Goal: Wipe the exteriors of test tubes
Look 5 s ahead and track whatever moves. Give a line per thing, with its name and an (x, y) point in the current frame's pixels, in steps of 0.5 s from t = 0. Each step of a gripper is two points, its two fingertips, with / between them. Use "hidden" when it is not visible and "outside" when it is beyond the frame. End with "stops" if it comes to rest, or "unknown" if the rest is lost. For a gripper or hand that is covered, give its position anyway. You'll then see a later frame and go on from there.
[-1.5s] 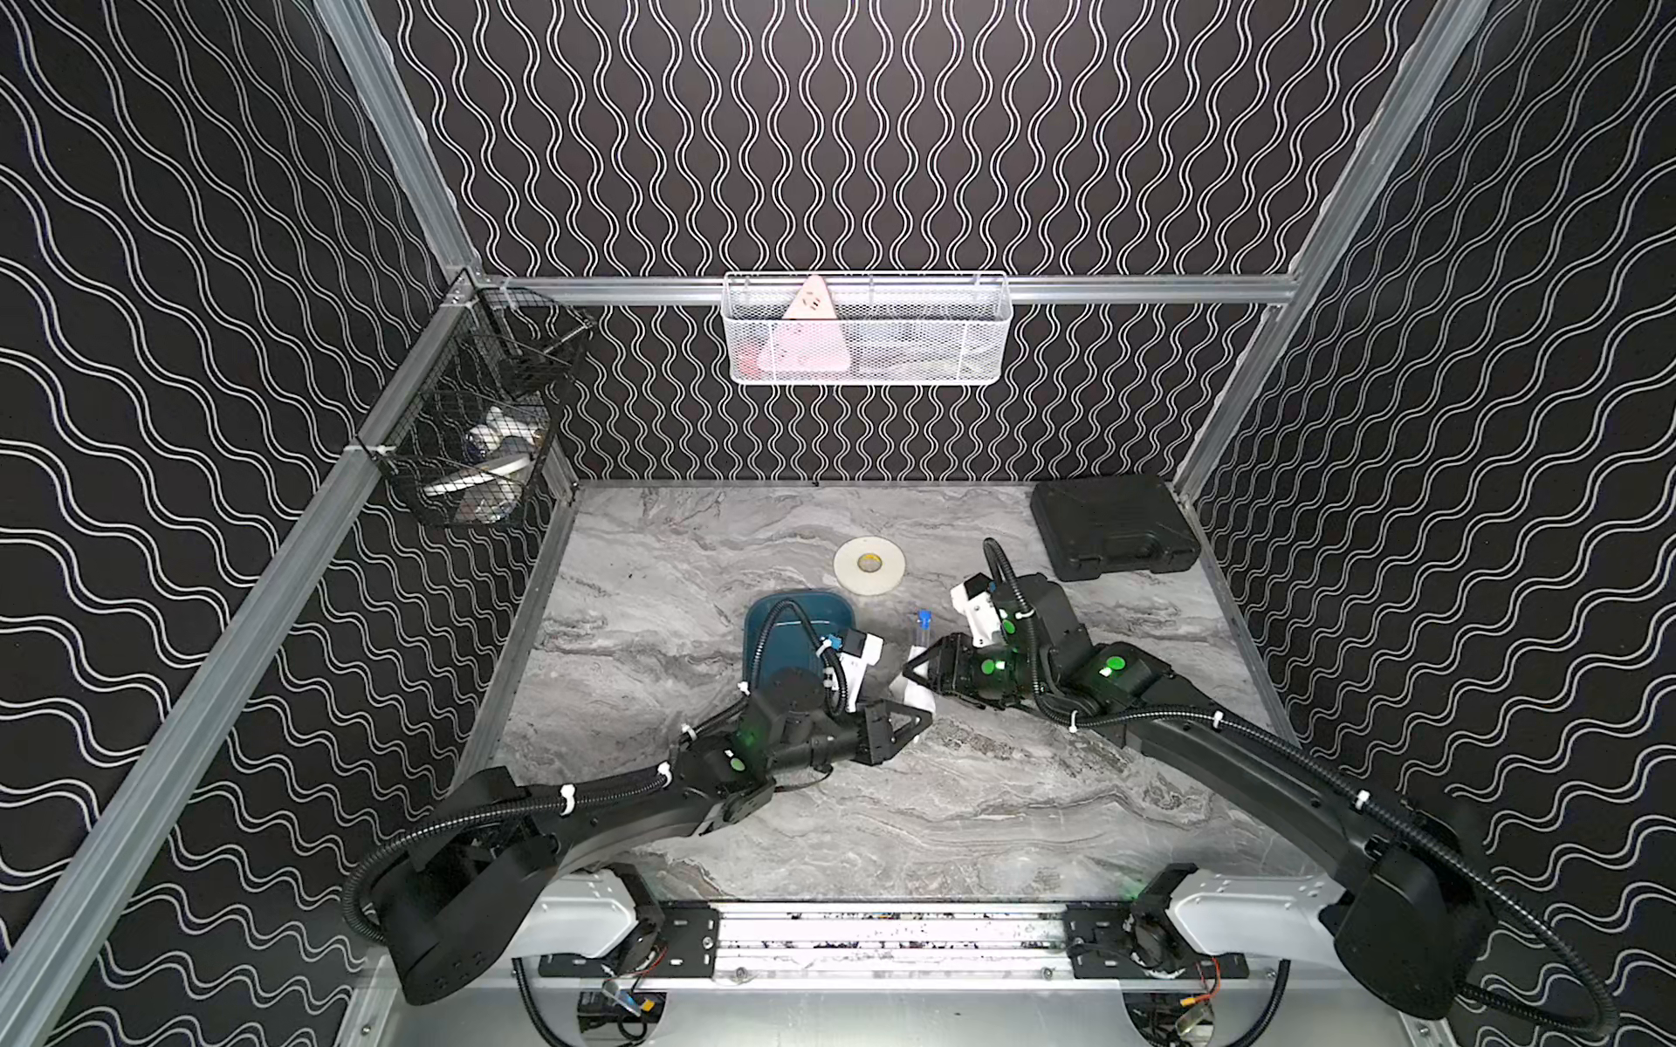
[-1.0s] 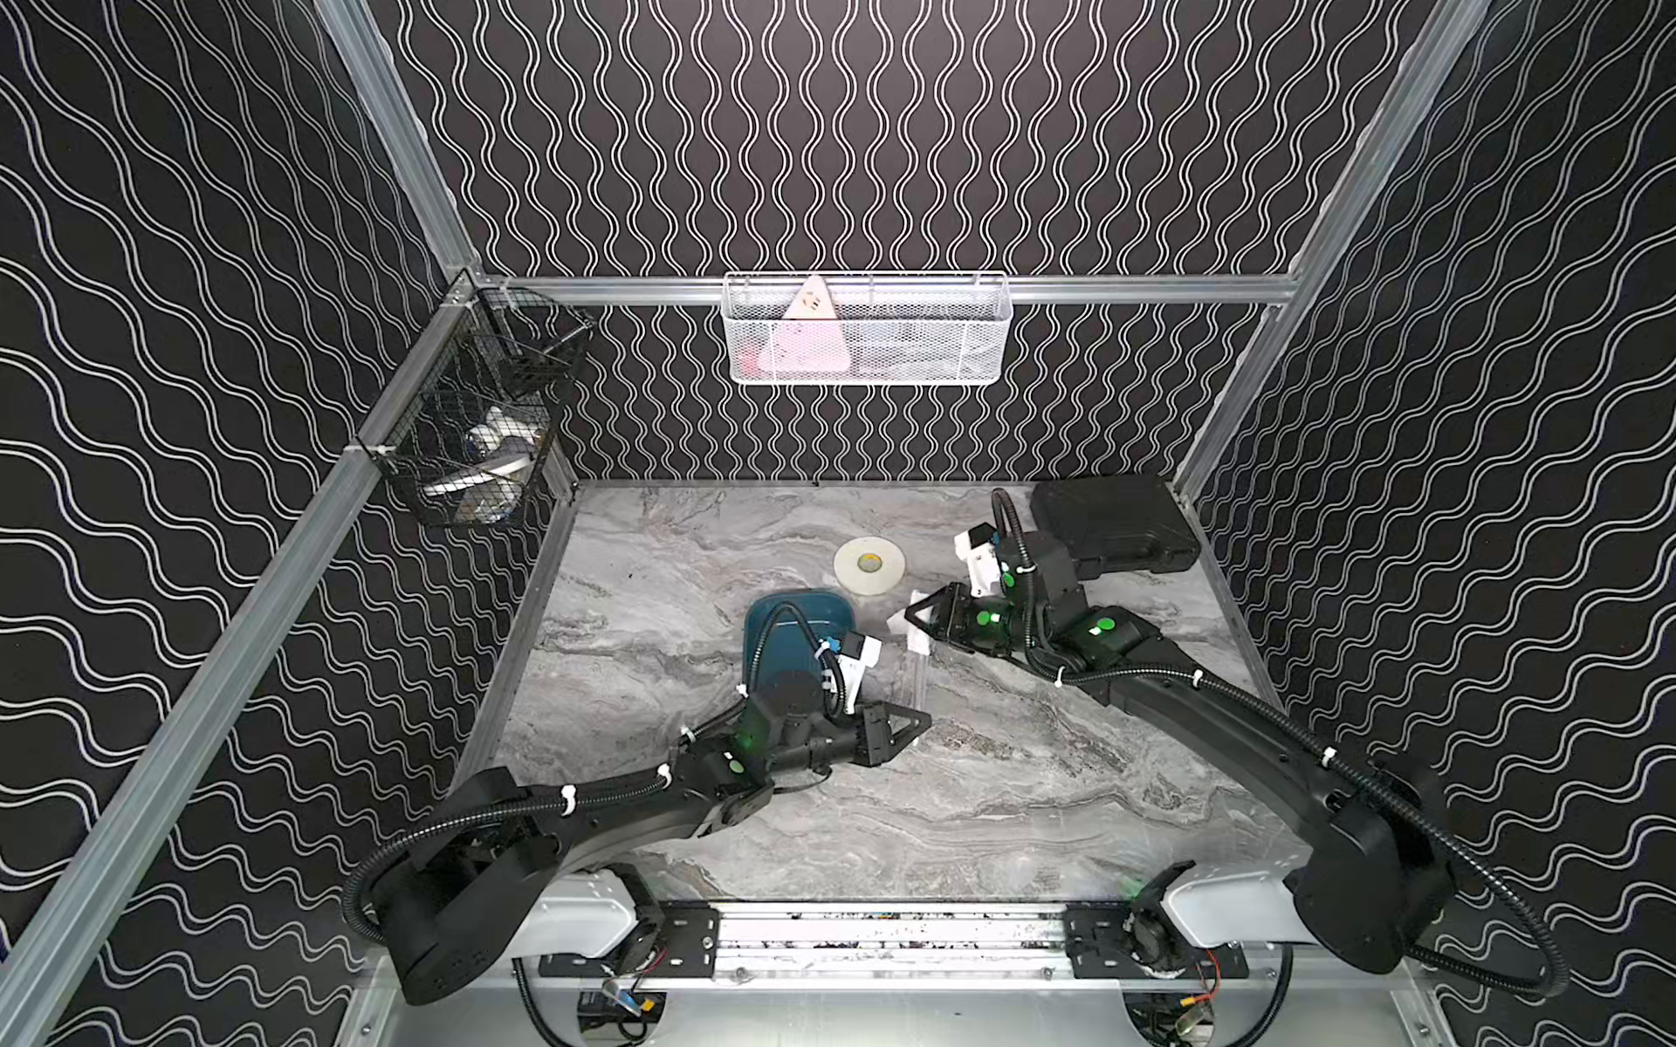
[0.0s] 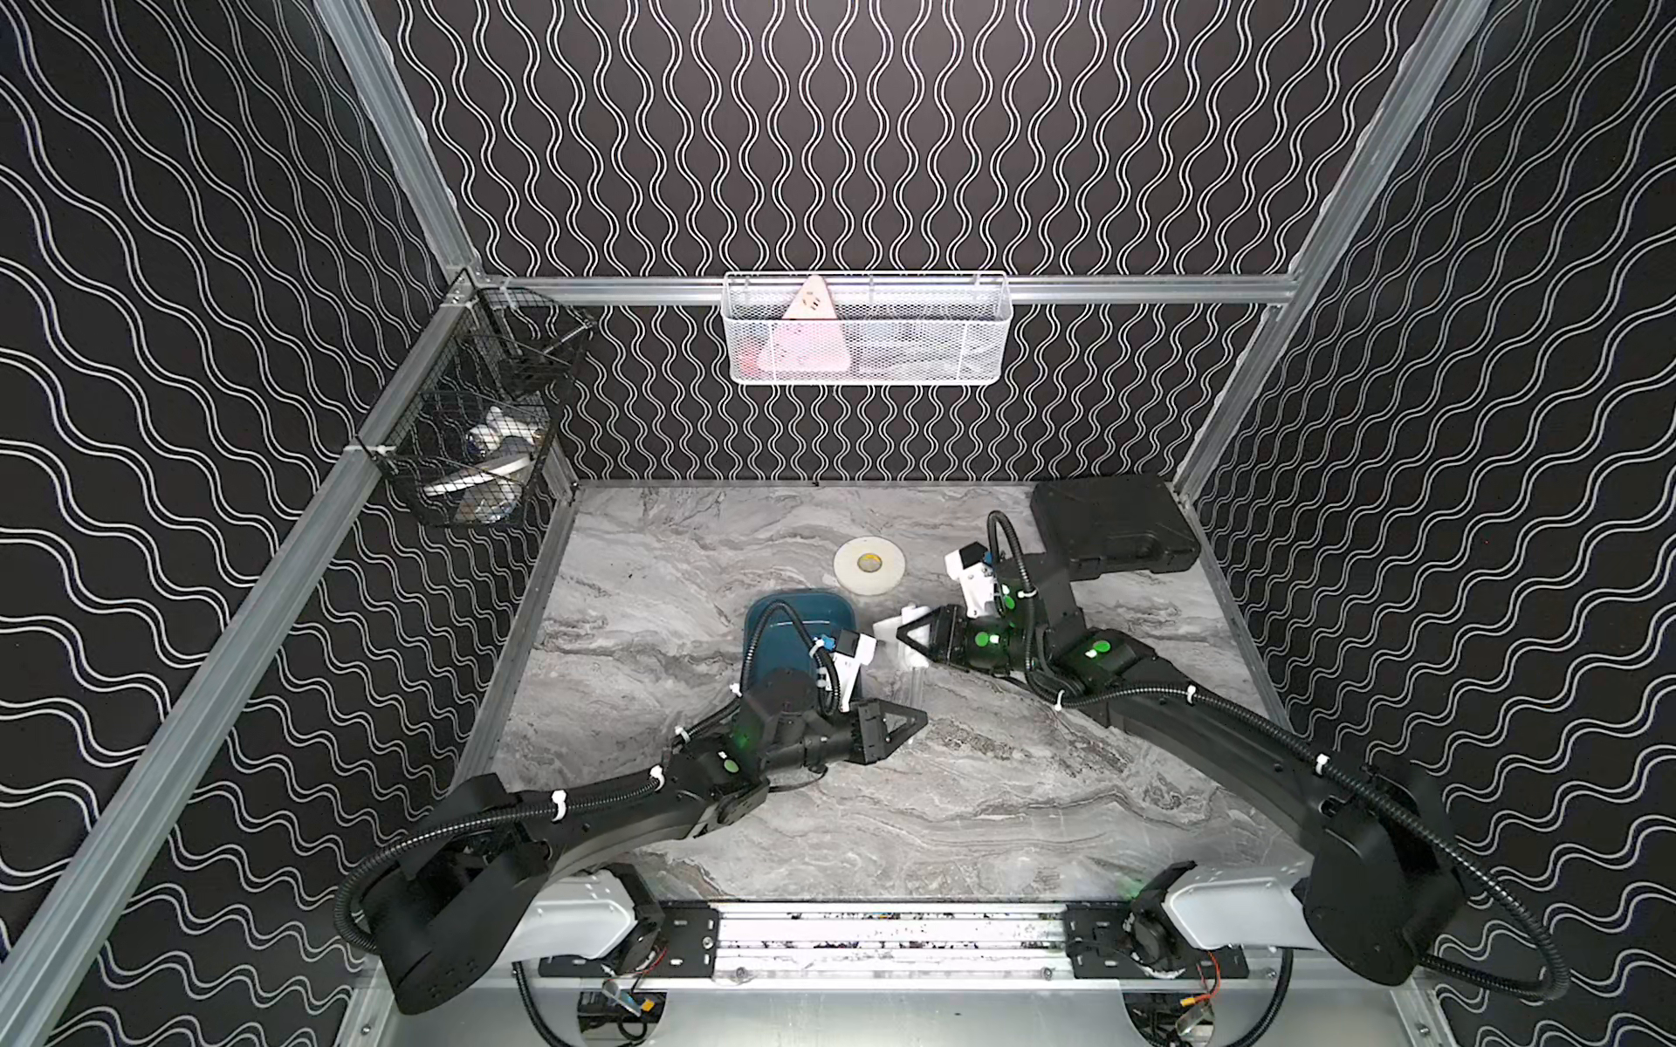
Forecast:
clear test tube with blue cap: (917, 673) (914, 673) (912, 673) (910, 673) (909, 673) (909, 667) (912, 660) (914, 664) (912, 697) (900, 717) (888, 711)
white wipe: (901, 631) (896, 654) (892, 677) (892, 675) (889, 675) (893, 627) (893, 653) (898, 670) (892, 709) (888, 732) (886, 718)
robot's left gripper: (920, 717)/(924, 717) (917, 718)/(921, 718) (912, 720)/(917, 720) (912, 716)/(917, 716) (909, 716)/(914, 716) (909, 714)/(914, 714) (909, 714)/(915, 714) (883, 697)/(903, 699) (893, 666)/(915, 669) (908, 672)/(915, 672) (896, 658)/(901, 657)
robot's right gripper: (899, 634)/(906, 637) (895, 661)/(903, 664) (888, 679)/(895, 682) (895, 626)/(902, 629) (879, 684)/(887, 686) (887, 628)/(893, 631) (880, 683)/(886, 684) (894, 665)/(901, 667) (891, 724)/(897, 723) (881, 736)/(887, 735) (874, 712)/(882, 710)

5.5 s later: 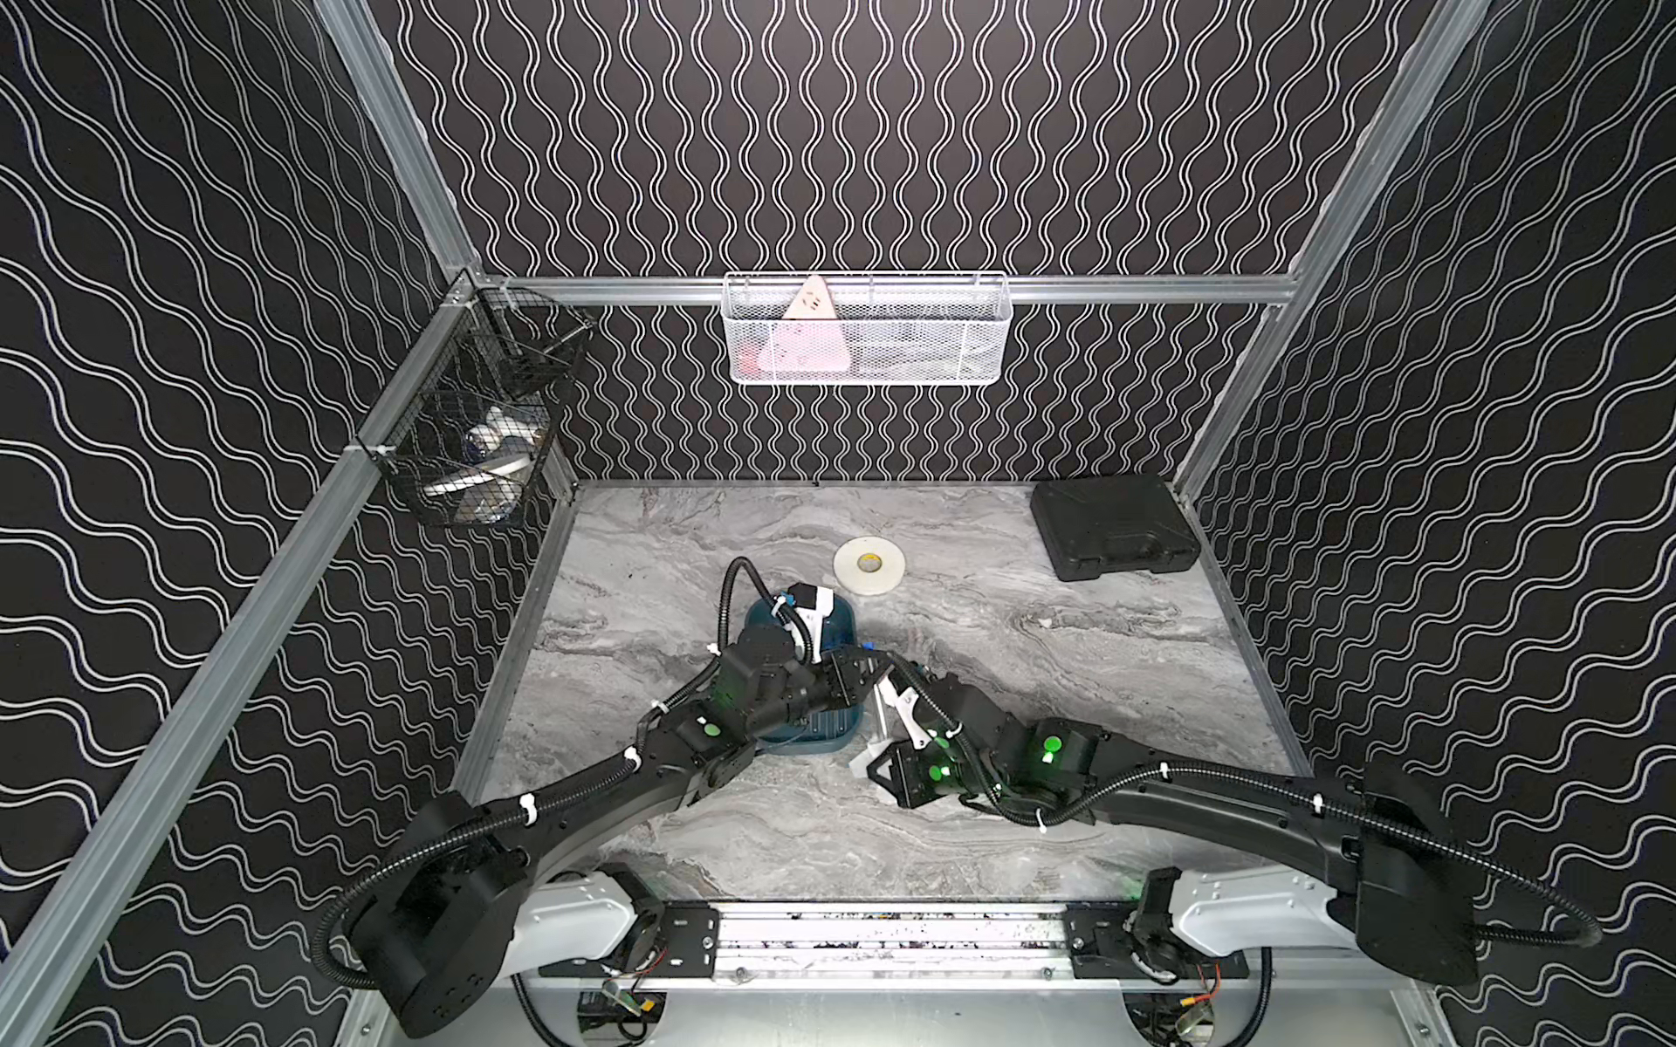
clear test tube with blue cap: (880, 707) (880, 704) (877, 704) (875, 702) (865, 691) (861, 686) (865, 688) (862, 681) (843, 655) (841, 662) (841, 674)
white wipe: (875, 764) (872, 715) (867, 754) (865, 712) (859, 718) (859, 737) (861, 726) (864, 713) (885, 784) (910, 770) (935, 744)
robot's left gripper: (883, 659)/(890, 658) (883, 657)/(889, 655) (879, 660)/(885, 658) (876, 650)/(881, 648) (870, 657)/(876, 655) (858, 622)/(864, 620) (873, 646)/(879, 644) (871, 646)/(876, 644) (846, 607)/(851, 605) (821, 629)/(830, 628) (818, 649)/(827, 648)
robot's right gripper: (870, 770)/(879, 767) (861, 709)/(869, 708) (866, 756)/(874, 754) (851, 690)/(858, 689) (857, 761)/(864, 760) (852, 722)/(858, 720) (853, 722)/(862, 721) (844, 696)/(851, 694) (878, 800)/(885, 798) (944, 718)/(951, 719) (946, 729)/(952, 730)

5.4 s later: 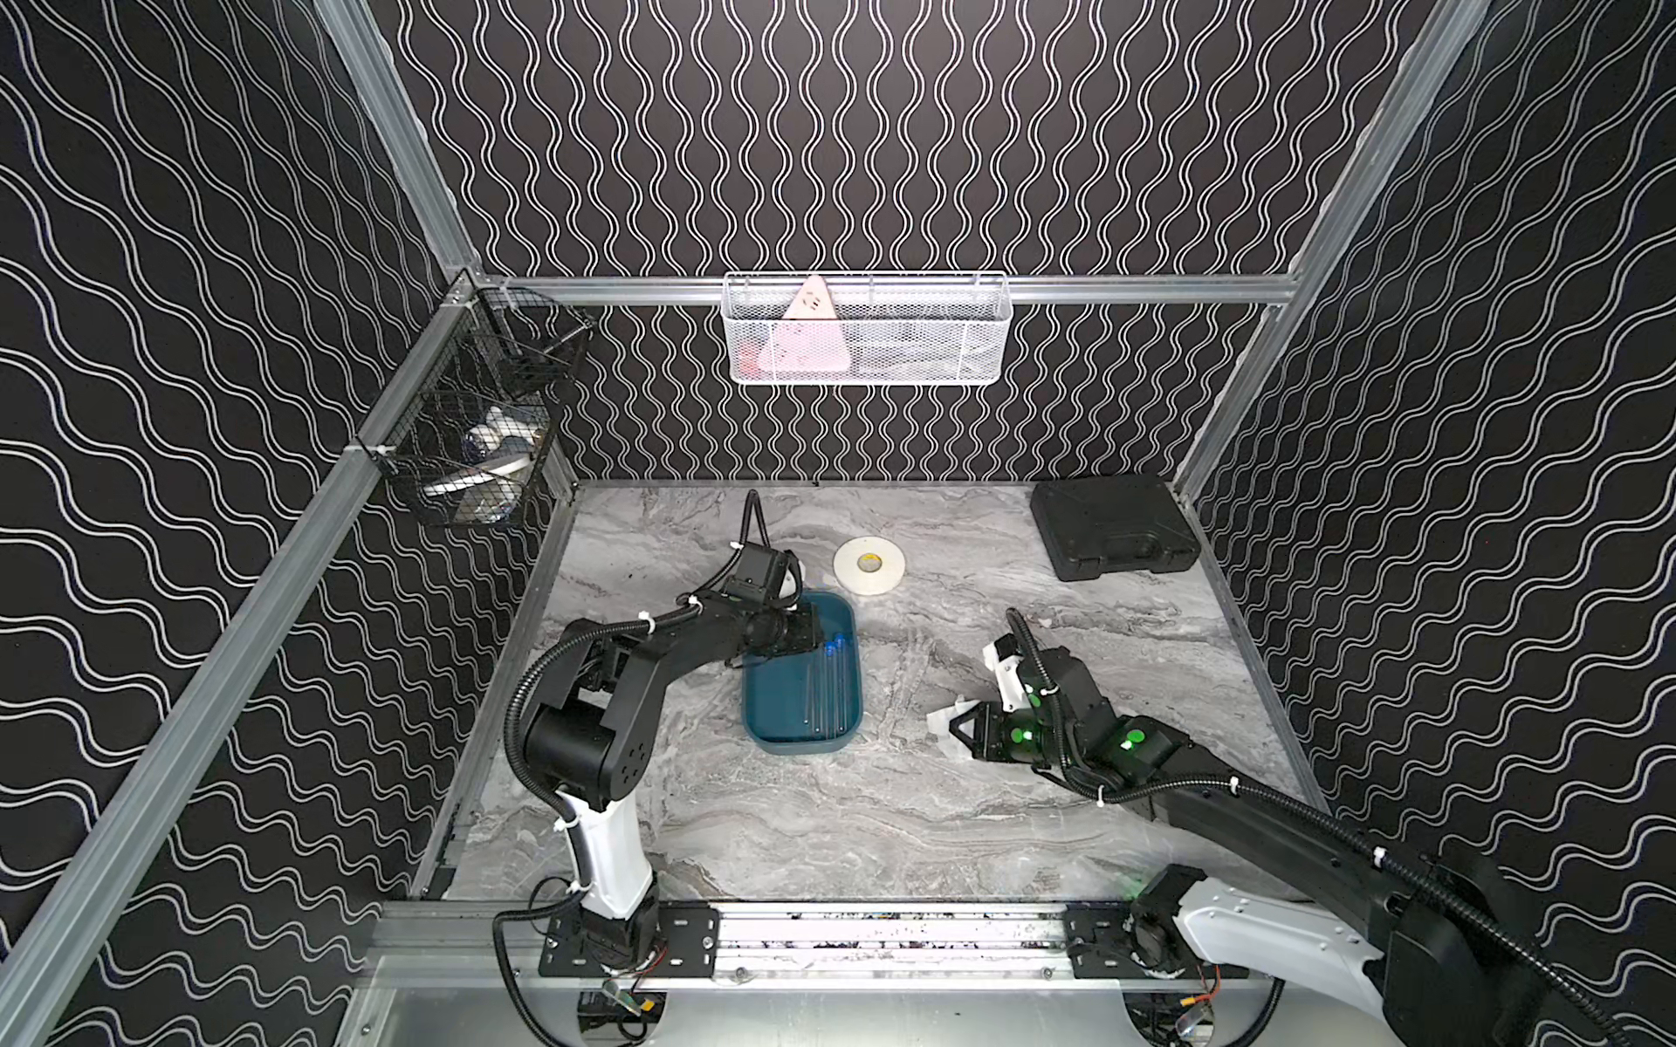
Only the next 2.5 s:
white wipe: (953, 725) (956, 725) (972, 725) (975, 739) (956, 759) (956, 759)
robot's left gripper: (813, 636)/(823, 635) (803, 637)/(816, 635) (799, 626)/(819, 624) (797, 612)/(822, 609) (791, 644)/(823, 642) (667, 644)/(733, 642)
robot's right gripper: (951, 726)/(957, 727) (952, 724)/(960, 726) (929, 705)/(984, 714) (923, 709)/(981, 710) (942, 706)/(1003, 710) (1047, 646)/(1111, 656)

